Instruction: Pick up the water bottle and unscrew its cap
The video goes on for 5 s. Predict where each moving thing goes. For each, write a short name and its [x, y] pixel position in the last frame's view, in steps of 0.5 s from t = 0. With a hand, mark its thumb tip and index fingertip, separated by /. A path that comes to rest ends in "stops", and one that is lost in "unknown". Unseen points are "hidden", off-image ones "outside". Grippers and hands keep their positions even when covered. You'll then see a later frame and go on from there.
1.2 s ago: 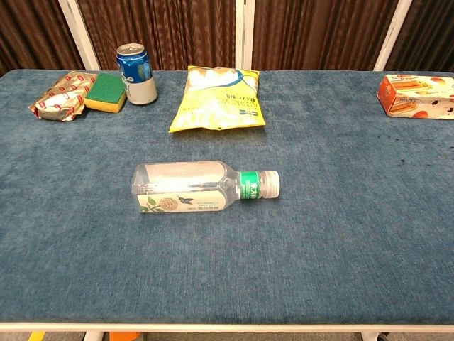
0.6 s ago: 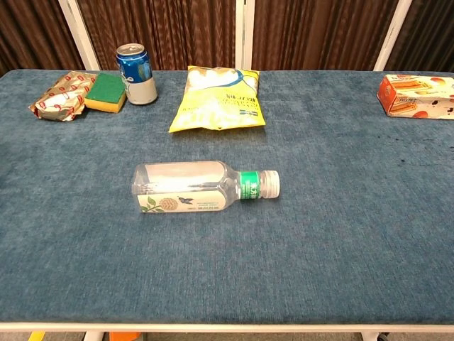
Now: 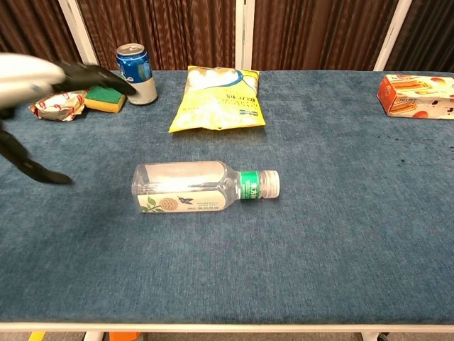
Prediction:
clear plastic bottle: [197, 186] [197, 186] [198, 185] [198, 180] [218, 140] [234, 118] [237, 112] stops
white bottle cap: [272, 184] [272, 184] [272, 185] [274, 180] [297, 115] [316, 81] [321, 72] [319, 75] [321, 75] stops
left robot hand: [72, 182]/[136, 92] [145, 214]/[200, 136] [172, 207]/[211, 150] [180, 196]/[207, 155] [194, 159]/[215, 113] [209, 139]/[227, 89] [213, 133]/[230, 81] stops
right robot hand: outside outside outside outside outside [367, 130]/[325, 68] [354, 131]/[320, 63] [353, 129]/[313, 63] [357, 129]/[315, 61] [360, 128]/[318, 59] [360, 123]/[313, 58]

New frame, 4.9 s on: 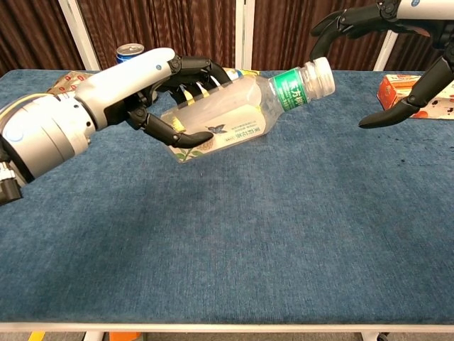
clear plastic bottle: [237, 114] [239, 112] [240, 109] [238, 111] [240, 110] [245, 107] [245, 105] [242, 106] [229, 114] [160, 155] [153, 154]
white bottle cap: [323, 76] [327, 74] [329, 69] [328, 75] [332, 71] [337, 65] [337, 60] [338, 54] [352, 37] [392, 82] [359, 140]
left robot hand: [214, 134]/[232, 83] [215, 133]/[233, 81] [216, 129]/[234, 77] [214, 131]/[233, 80] [216, 131]/[234, 79] [219, 130]/[238, 76] [220, 128]/[237, 73] [217, 129]/[235, 75] [204, 134]/[223, 83] [140, 169]/[165, 133] [96, 143]/[124, 72]
right robot hand: [359, 125]/[312, 60] [362, 117]/[316, 49] [367, 129]/[328, 60] [364, 127]/[318, 59] [360, 113]/[316, 50] [350, 88]/[313, 36] [345, 79]/[318, 48] [347, 70]/[324, 42] [360, 53]/[339, 26] [402, 97]/[378, 73] [371, 150]/[347, 129]

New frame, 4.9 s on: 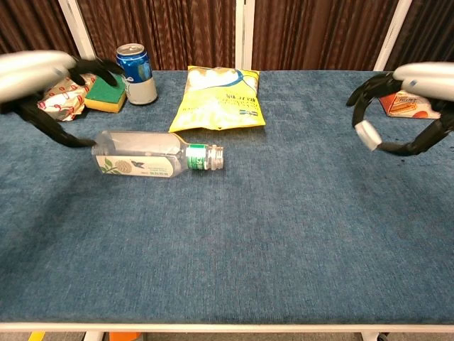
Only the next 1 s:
white bottle cap: [368, 135] [325, 161] [311, 168]
right robot hand: [377, 146]/[355, 126] [343, 166]/[316, 141] outside

